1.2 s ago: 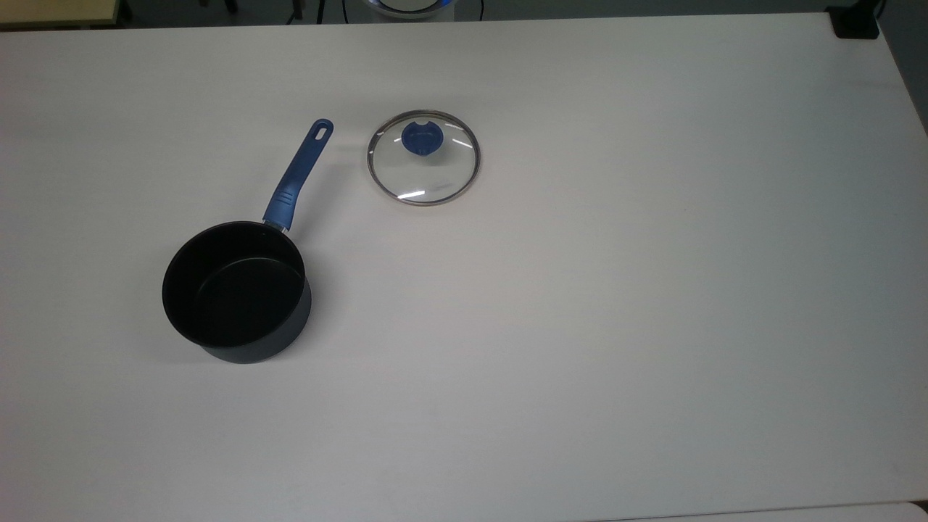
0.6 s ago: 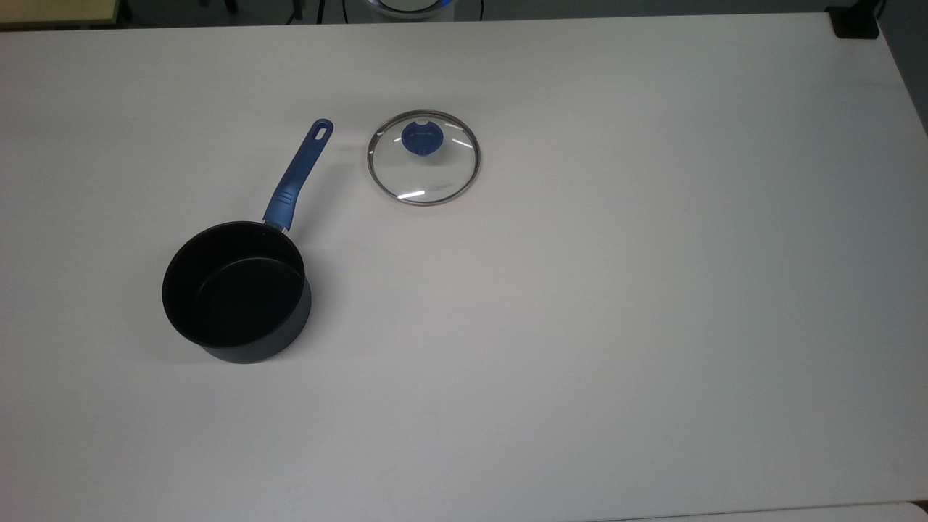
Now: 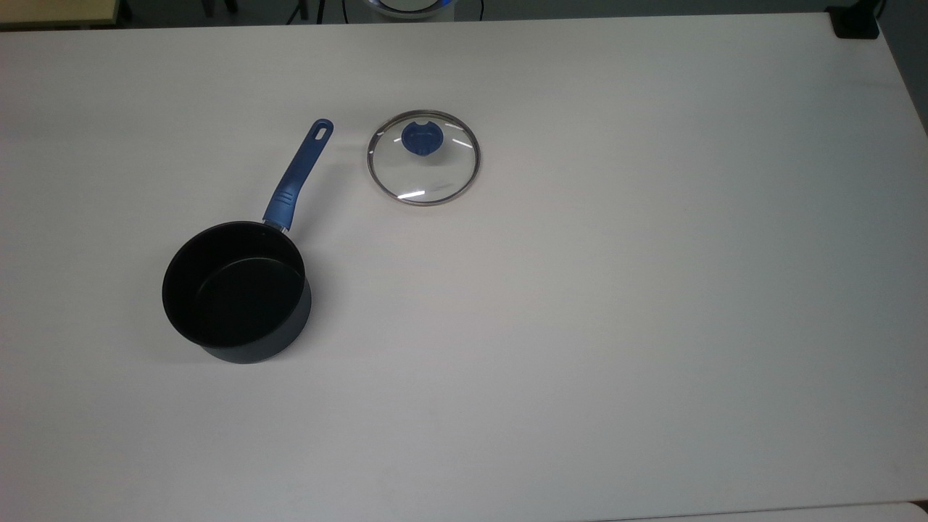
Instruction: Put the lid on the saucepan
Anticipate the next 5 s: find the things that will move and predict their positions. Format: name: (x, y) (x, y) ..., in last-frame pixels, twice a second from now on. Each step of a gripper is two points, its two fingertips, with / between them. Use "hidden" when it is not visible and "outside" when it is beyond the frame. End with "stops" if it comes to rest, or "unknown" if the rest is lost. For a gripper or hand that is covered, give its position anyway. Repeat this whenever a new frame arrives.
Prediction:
glass lid with blue knob: (423, 157) (423, 157) (423, 157) (427, 157) (431, 157) (432, 154) (426, 104) (323, 172) (229, 266) (234, 279) (233, 280)
gripper: (210, 12)/(297, 15) (328, 52)/(398, 39) (381, 110)/(443, 103) (400, 133)/(457, 129) (410, 146)/(459, 142) (415, 144)/(455, 141) (402, 91)/(449, 87) (271, 148)/(326, 153) (202, 250)/(253, 261) (208, 260)/(258, 272) (204, 258)/(255, 273)

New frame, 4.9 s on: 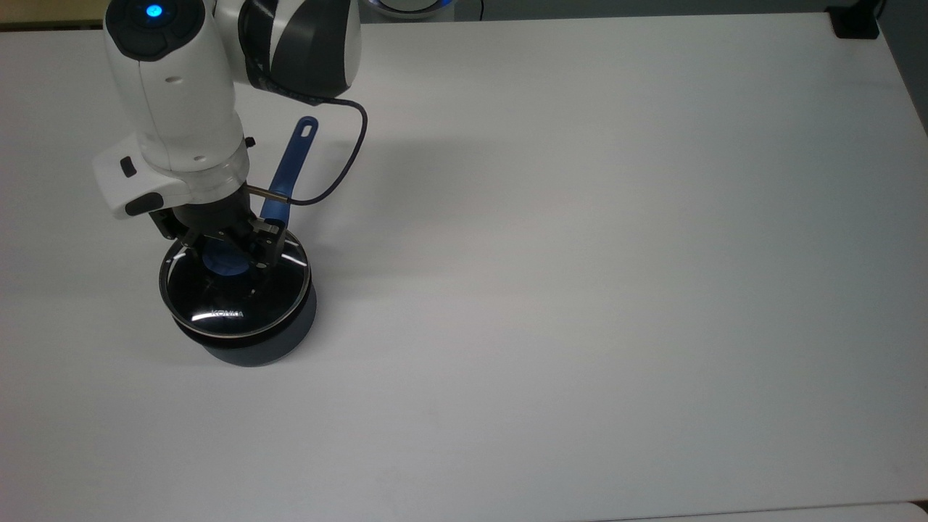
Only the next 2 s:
gripper: (208, 260)/(256, 273) (193, 251)/(262, 272) (167, 201)/(237, 233) (190, 35)/(265, 65) (257, 21)/(339, 37)

